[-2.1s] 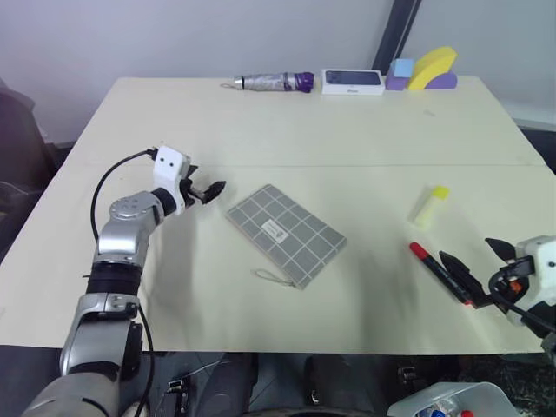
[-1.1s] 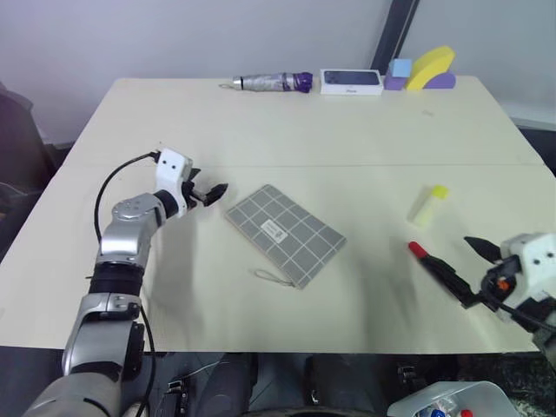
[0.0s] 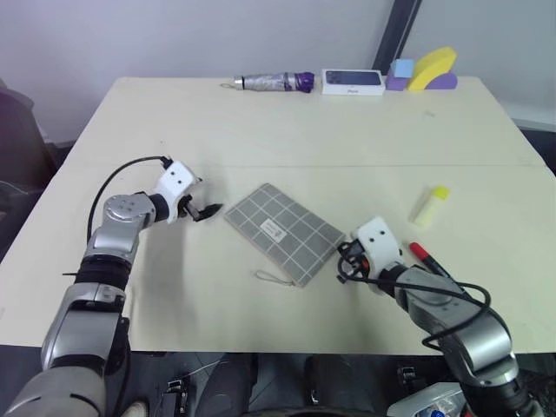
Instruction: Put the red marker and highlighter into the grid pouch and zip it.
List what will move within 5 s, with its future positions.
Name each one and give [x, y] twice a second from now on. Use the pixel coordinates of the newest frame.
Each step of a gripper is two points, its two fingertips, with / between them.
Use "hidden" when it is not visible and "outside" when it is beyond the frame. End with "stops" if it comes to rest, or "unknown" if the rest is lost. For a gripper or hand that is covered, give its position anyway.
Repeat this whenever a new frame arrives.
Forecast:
gray grid zipper pouch: [284, 234] [282, 229] [286, 234] [288, 233] [294, 230] [299, 231] [298, 228] [289, 224] [286, 221] [289, 199] [295, 171]
left gripper: [223, 204]/[202, 180] [228, 212]/[215, 181] [225, 232]/[221, 197] [227, 234]/[233, 196] [236, 236]/[244, 199] [241, 247]/[247, 208] [243, 249]/[247, 210] [247, 248]/[251, 210] [253, 235]/[259, 209] [255, 212]/[256, 205] [261, 188]/[255, 181]
right gripper: [339, 247]/[344, 242] [338, 234]/[343, 229] [345, 227]/[349, 223] [345, 224]/[349, 219] [339, 214]/[344, 209] [348, 213]/[352, 208] [360, 219]/[365, 216] [345, 221]/[350, 218] [342, 219]/[347, 215] [357, 204]/[363, 200] [378, 183]/[385, 179]

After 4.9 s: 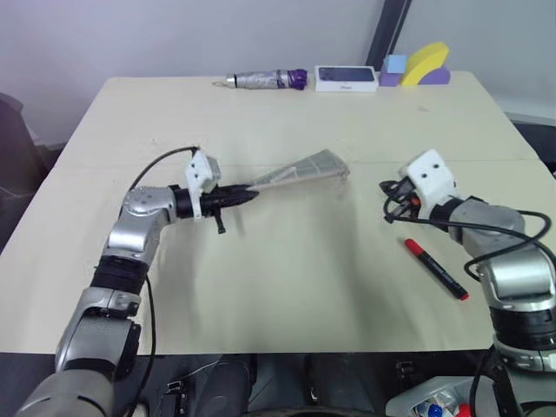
gray grid zipper pouch: [294, 174] [302, 158] [308, 162] [317, 170] [323, 176] [333, 183] [337, 176] [334, 171] [331, 169] [327, 157] [326, 154]
left gripper: [259, 193]/[255, 185] [271, 170]/[259, 165] [276, 173]/[265, 168] [285, 177]/[273, 172] [291, 180]/[281, 175] [294, 182]/[284, 177] [301, 185]/[290, 181] [302, 180]/[292, 175] [292, 172]/[282, 168] [295, 165]/[286, 162] [298, 168]/[290, 164]
right gripper: [379, 184]/[385, 181] [377, 178]/[384, 175] [354, 159]/[378, 143] [334, 165]/[351, 156] [309, 178]/[317, 175] [290, 190]/[305, 180] [283, 202]/[310, 169] [304, 188]/[333, 161] [381, 199]/[414, 184] [406, 208]/[430, 201] [422, 215]/[438, 211]

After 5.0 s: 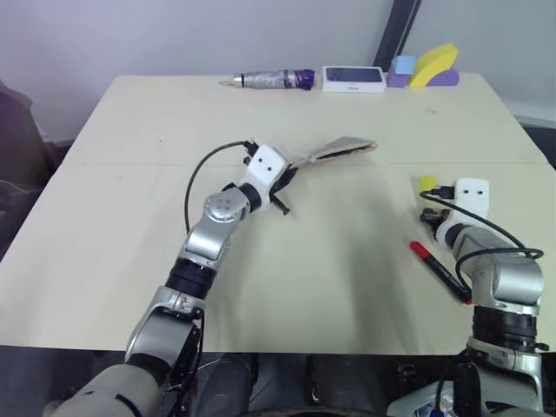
gray grid zipper pouch: [326, 154] [329, 156] [330, 156] [331, 157] [332, 168] [331, 190] [334, 174] [337, 172] [344, 178] [350, 180] [349, 189]
yellow highlighter: [430, 198] [389, 168] [371, 172] [365, 175] [358, 186] [341, 208] hidden hidden hidden hidden hidden
black marker with red cap: [441, 272] [441, 272] [441, 272] [441, 272] [441, 272] [441, 272] [441, 272] [433, 256] [414, 217] [386, 208] [388, 208]
left gripper: [298, 168]/[290, 164] [300, 173]/[293, 169] [303, 173]/[296, 169] [304, 174]/[296, 170] [306, 184]/[299, 179] [309, 205]/[307, 199] [306, 191]/[300, 186] [309, 189]/[303, 184] [312, 191]/[306, 186] [316, 189]/[310, 184] [317, 201]/[311, 195]
right gripper: [422, 215]/[438, 211] [389, 186]/[408, 177] [373, 189]/[390, 180] [369, 192]/[385, 183] [363, 201]/[377, 190] [354, 222]/[364, 203] [372, 218]/[400, 184] [423, 264]/[450, 244] [410, 226]/[425, 214] [386, 217]/[397, 208] [394, 218]/[403, 208]

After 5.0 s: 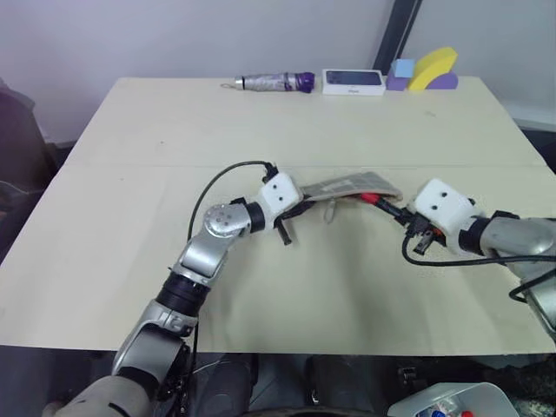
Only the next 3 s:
gray grid zipper pouch: [349, 189] [347, 197] [354, 180] [358, 153] [356, 153] [347, 165] [361, 209]
black marker with red cap: [388, 208] [352, 210] [369, 178] hidden hidden hidden hidden
left gripper: [317, 201]/[311, 195] [322, 215]/[320, 208] [320, 186]/[310, 182] [328, 165]/[317, 161] [328, 167]/[316, 164] [320, 179]/[310, 174] [298, 195]/[275, 174]
right gripper: [394, 218]/[403, 208] [360, 228]/[367, 208] [362, 188]/[386, 153] [327, 194]/[349, 176] [336, 176]/[345, 172] [420, 120]/[427, 112] [411, 175]/[434, 165]

